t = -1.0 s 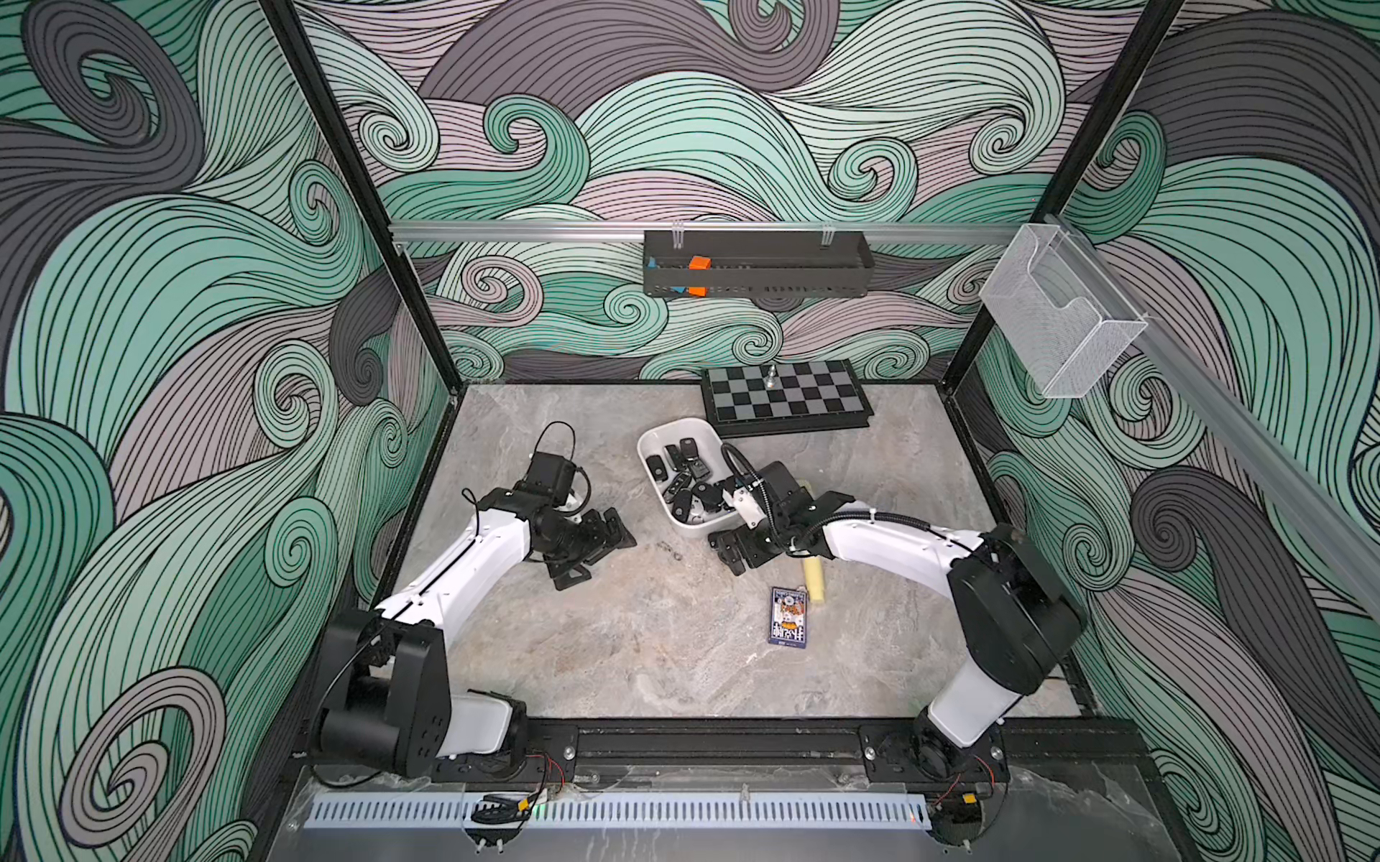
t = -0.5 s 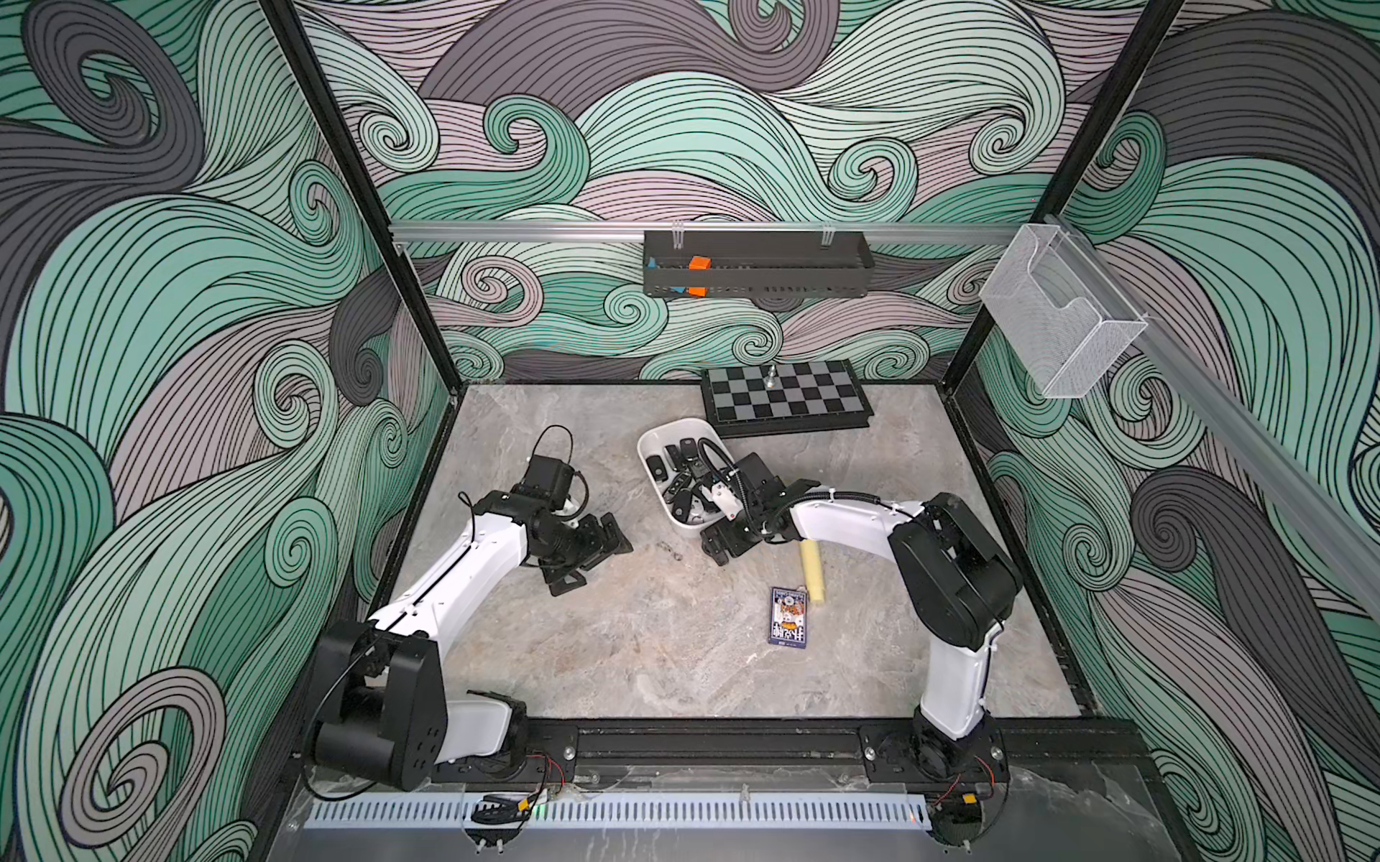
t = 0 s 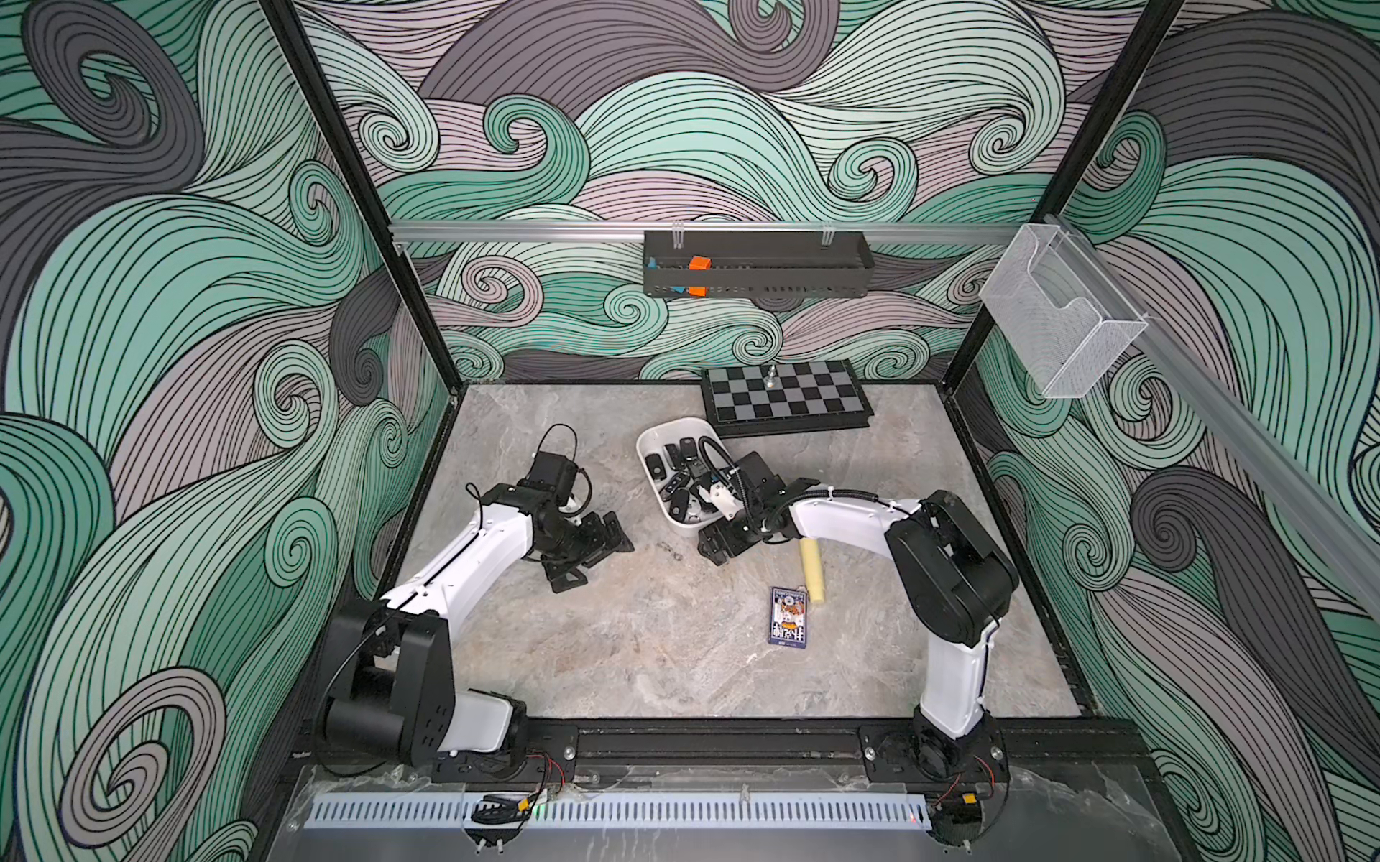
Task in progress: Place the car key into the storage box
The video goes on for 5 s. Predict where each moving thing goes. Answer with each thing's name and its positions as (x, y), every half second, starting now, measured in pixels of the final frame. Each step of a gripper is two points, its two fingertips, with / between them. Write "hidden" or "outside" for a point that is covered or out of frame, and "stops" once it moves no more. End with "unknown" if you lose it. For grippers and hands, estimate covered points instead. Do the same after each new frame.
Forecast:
black car key: (724, 558) (724, 558) (724, 558) (725, 557) (730, 536) (699, 489) (687, 472) stops
robot's left gripper: (588, 579)/(631, 549) (588, 579)/(631, 548) (588, 577)/(631, 547) (587, 582)/(630, 551) (588, 579)/(631, 549) (586, 573)/(631, 547) (575, 584)/(623, 558) (567, 590)/(616, 565) (561, 564)/(612, 542) (525, 525)/(581, 516) (484, 526)/(538, 515)
robot's right gripper: (700, 552)/(735, 530) (700, 560)/(722, 545) (707, 563)/(720, 552) (717, 567)/(730, 556) (718, 534)/(732, 524) (683, 483)/(699, 478) (680, 469)/(695, 467) (671, 463)/(694, 460) (708, 456)/(742, 449) (821, 495)/(861, 487) (850, 504)/(903, 504)

